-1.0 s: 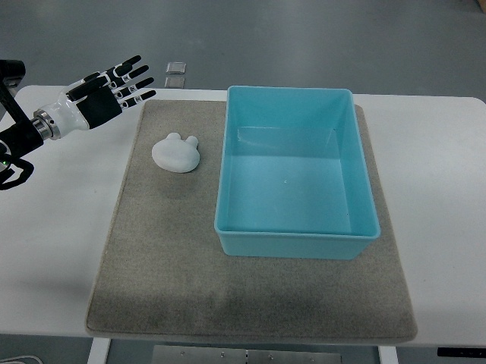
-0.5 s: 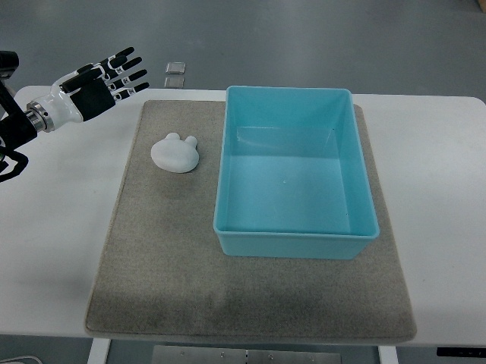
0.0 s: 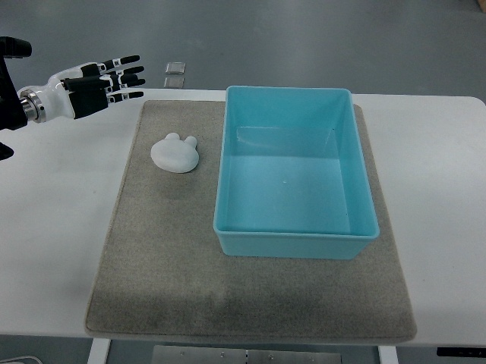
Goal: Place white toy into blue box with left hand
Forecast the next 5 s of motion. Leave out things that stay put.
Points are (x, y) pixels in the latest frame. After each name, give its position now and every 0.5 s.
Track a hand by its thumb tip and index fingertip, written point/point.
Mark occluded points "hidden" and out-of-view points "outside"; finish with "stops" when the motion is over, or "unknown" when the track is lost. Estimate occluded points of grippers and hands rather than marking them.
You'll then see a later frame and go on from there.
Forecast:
white plush bunny toy: (175, 154) (175, 154) (175, 154) (175, 154) (175, 154) (174, 150) (172, 143) (168, 127) (170, 91) (234, 114) (262, 141)
black and white robot hand: (137, 77)/(139, 58) (140, 136)/(160, 82) (153, 155)/(181, 104) (166, 174)/(203, 127) (168, 182)/(206, 138) (170, 177)/(202, 140) (172, 162)/(194, 134) (171, 140)/(184, 118) (173, 107)/(189, 80) (233, 132)/(256, 105) (260, 158)/(284, 131)

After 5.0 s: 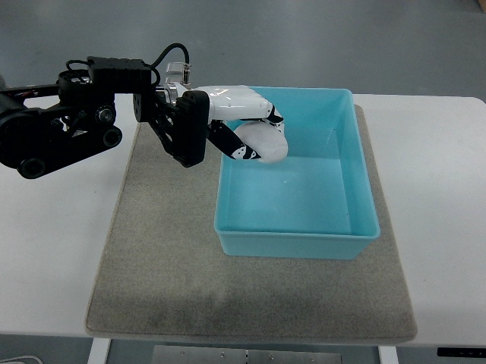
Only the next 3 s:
white plush bunny toy: (261, 140) (273, 188) (272, 190) (280, 183) (283, 180) stops
black and white robot hand: (260, 157)/(283, 132) (257, 173)/(316, 116) (255, 82)/(275, 4) (180, 35)/(189, 1) (137, 29)/(140, 13) (128, 41)/(131, 25) (128, 41)/(131, 25)

